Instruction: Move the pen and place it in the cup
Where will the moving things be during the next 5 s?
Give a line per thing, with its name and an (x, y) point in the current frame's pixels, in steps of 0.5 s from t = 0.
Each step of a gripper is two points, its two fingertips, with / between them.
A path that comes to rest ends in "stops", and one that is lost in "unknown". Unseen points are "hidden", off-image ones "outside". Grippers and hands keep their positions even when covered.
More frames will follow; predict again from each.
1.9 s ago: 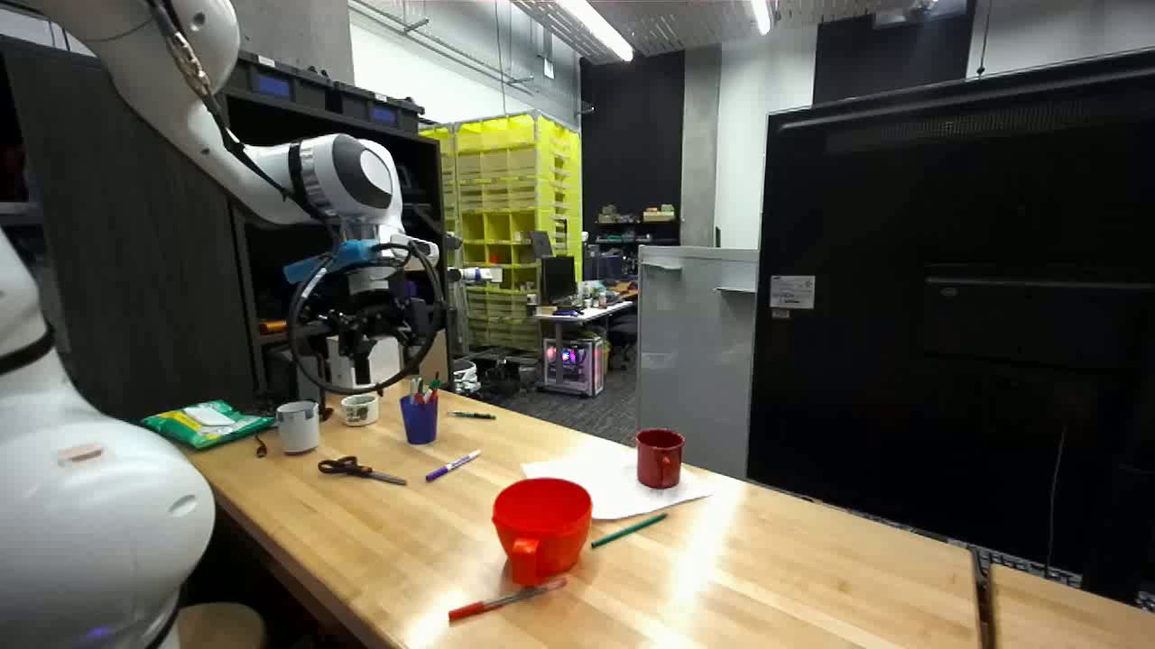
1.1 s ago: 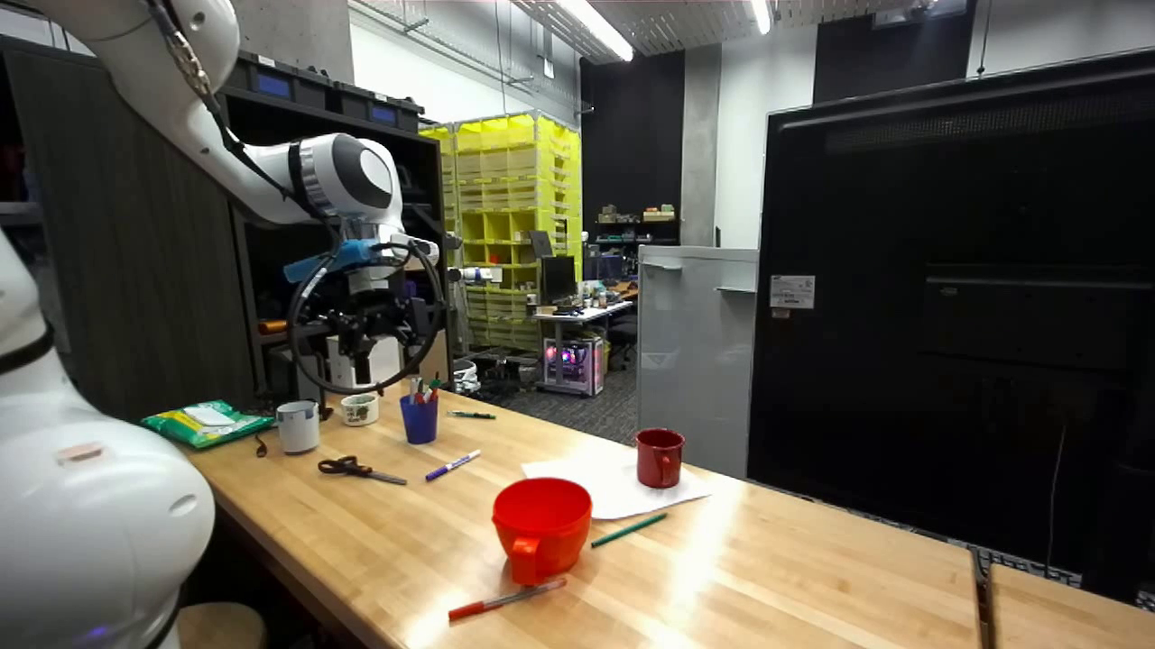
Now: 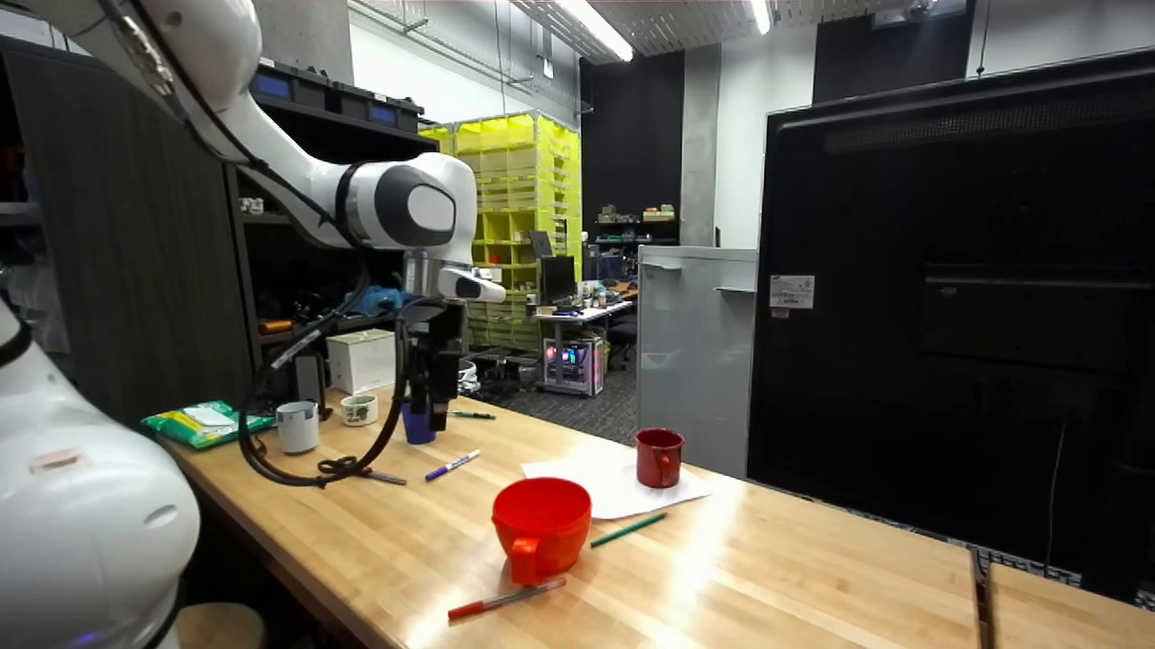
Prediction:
large red plastic cup: (541, 528) (541, 528) (541, 528) (541, 528) (541, 528) (541, 528) (541, 528) (541, 528) (545, 528) (560, 527) (575, 527)
gripper: (437, 432)/(419, 416) (415, 482)/(421, 450) (419, 471)/(429, 439) (440, 473)/(446, 441) (482, 517)/(475, 481) (517, 548)/(493, 510) (515, 554)/(491, 516) (488, 593)/(465, 549) (471, 609)/(459, 556) (498, 591)/(486, 539) (507, 610)/(495, 557)

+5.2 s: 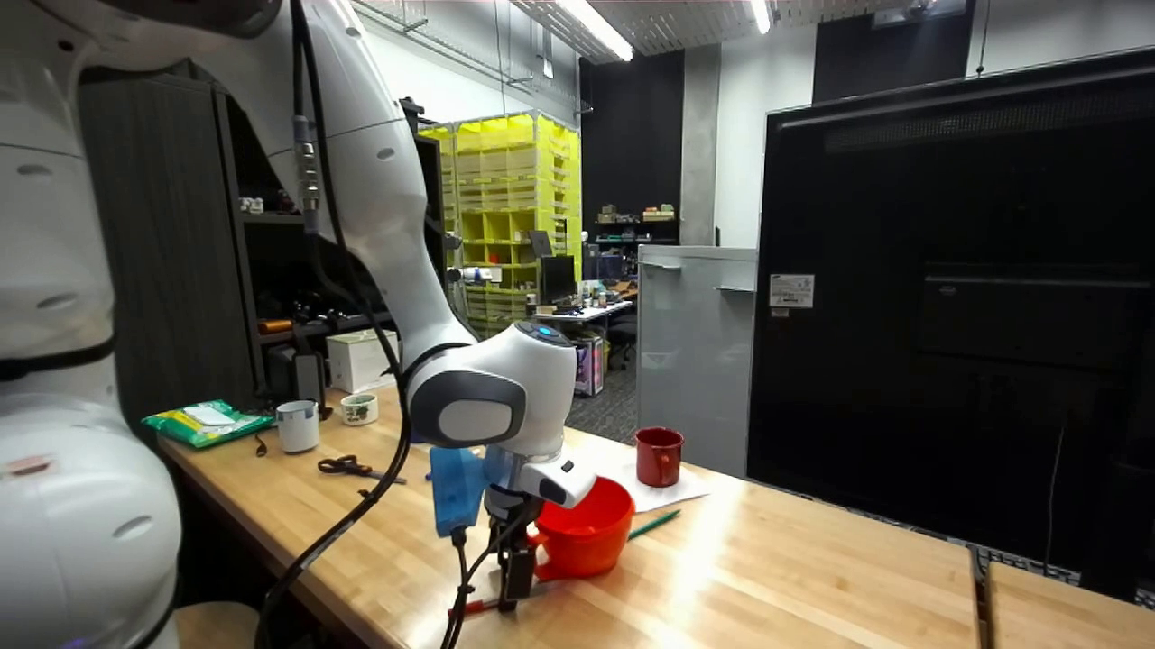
red-capped pen: (507, 599) (504, 591) (501, 583) (498, 577) (481, 571) (435, 540) (369, 499) (297, 461) stops
green pen: (646, 528) (657, 538) (668, 548) (680, 559) (696, 576) (710, 591) (724, 607) (739, 623) (753, 635) (768, 645) (790, 647)
gripper: (507, 609)/(495, 557) (510, 598)/(501, 561) (507, 583)/(506, 577) (505, 581)/(503, 575) (491, 579)/(489, 574) (452, 543)/(448, 539) (377, 497)/(373, 495) (311, 458)/(306, 456) (302, 440)/(297, 439) stops

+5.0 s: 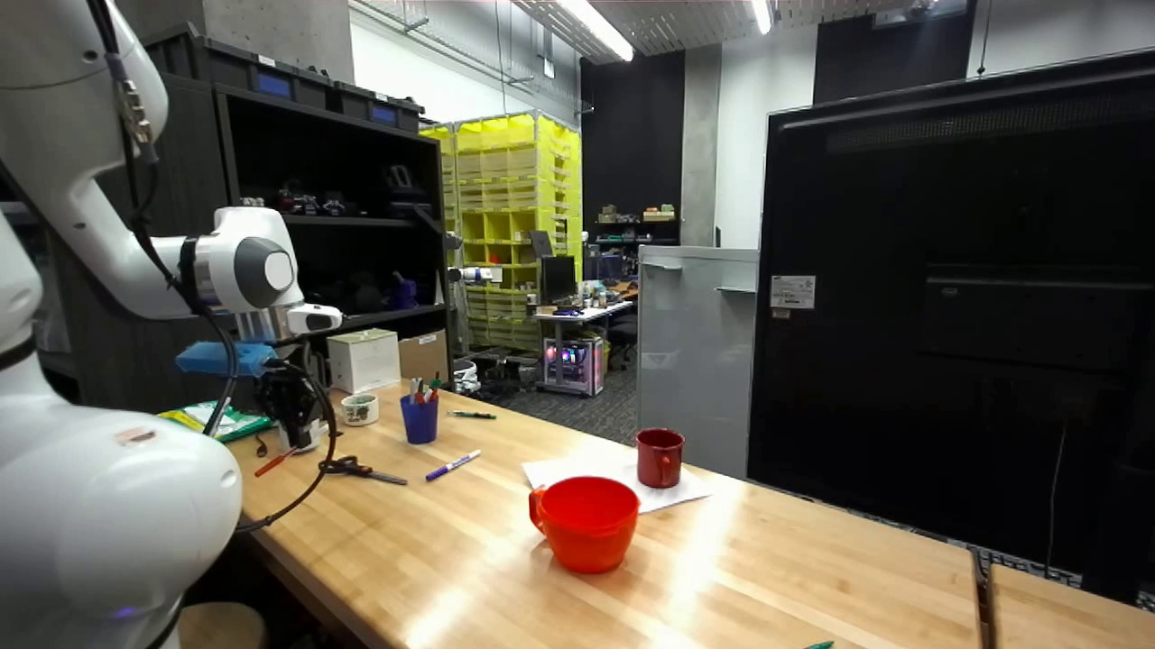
red-capped pen: (291, 454) (292, 446) (306, 423) (321, 399) (336, 375) (354, 366) (373, 356) (384, 350) (388, 348) (394, 344) (399, 334)
gripper: (305, 446)/(301, 445) (306, 441)/(301, 441) (308, 419)/(303, 419) (329, 381)/(324, 381) (345, 370)/(341, 371) (345, 370)/(340, 371) (371, 364)/(366, 365) (391, 352)/(386, 354) (394, 353)/(389, 356) (401, 349)/(397, 352) (401, 334)/(398, 337)

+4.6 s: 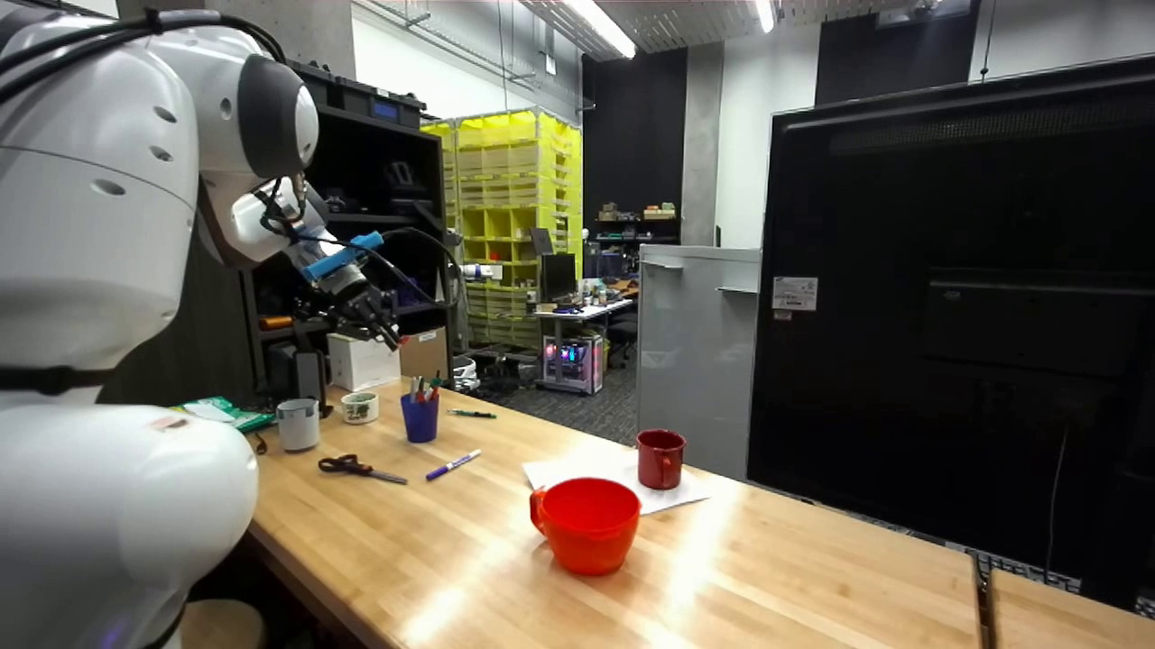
red-capped pen: (395, 343) (400, 332) (408, 337) (410, 345) (407, 356) (406, 366) (408, 375) (424, 377) (424, 384) (424, 391) (421, 397)
gripper: (403, 346)/(399, 349) (402, 332)/(399, 334) (413, 329)/(412, 332) (416, 342)/(415, 344) (412, 354)/(411, 356) (408, 367)/(406, 370) (411, 372)/(410, 375) (429, 371)/(428, 374) (431, 380)/(429, 383) (426, 386)/(425, 389) (421, 387)/(419, 392)

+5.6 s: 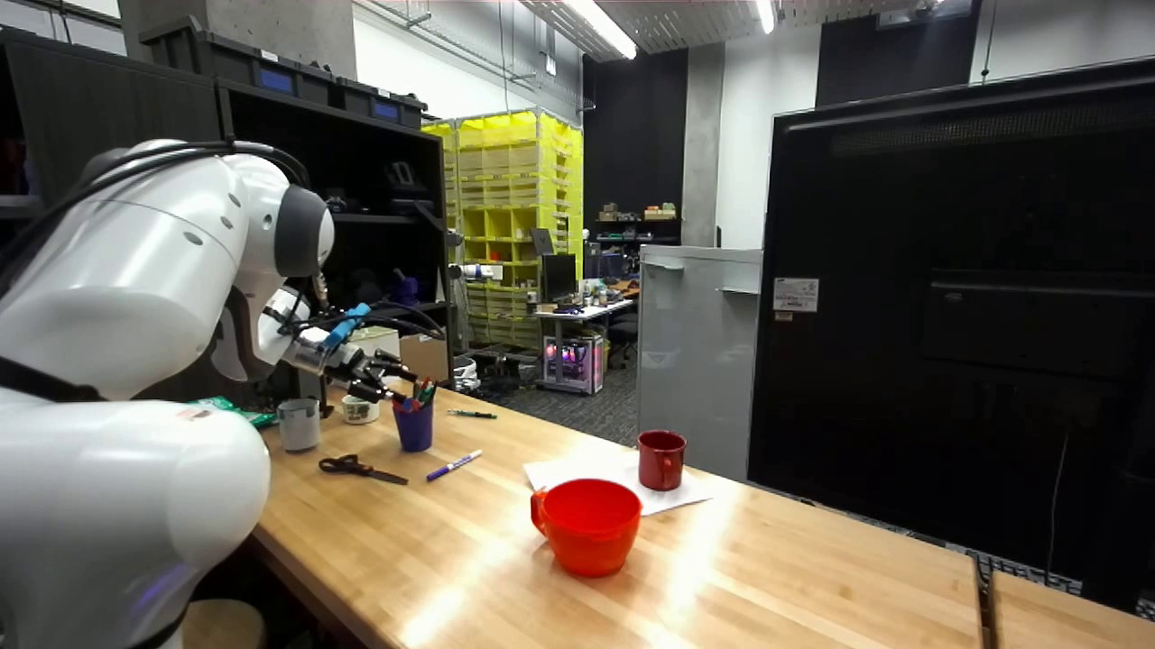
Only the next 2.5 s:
gripper: (418, 378)/(408, 396) (410, 371)/(395, 393) (414, 338)/(392, 358) (453, 309)/(418, 322) (479, 307)/(436, 312) (479, 302)/(433, 306)

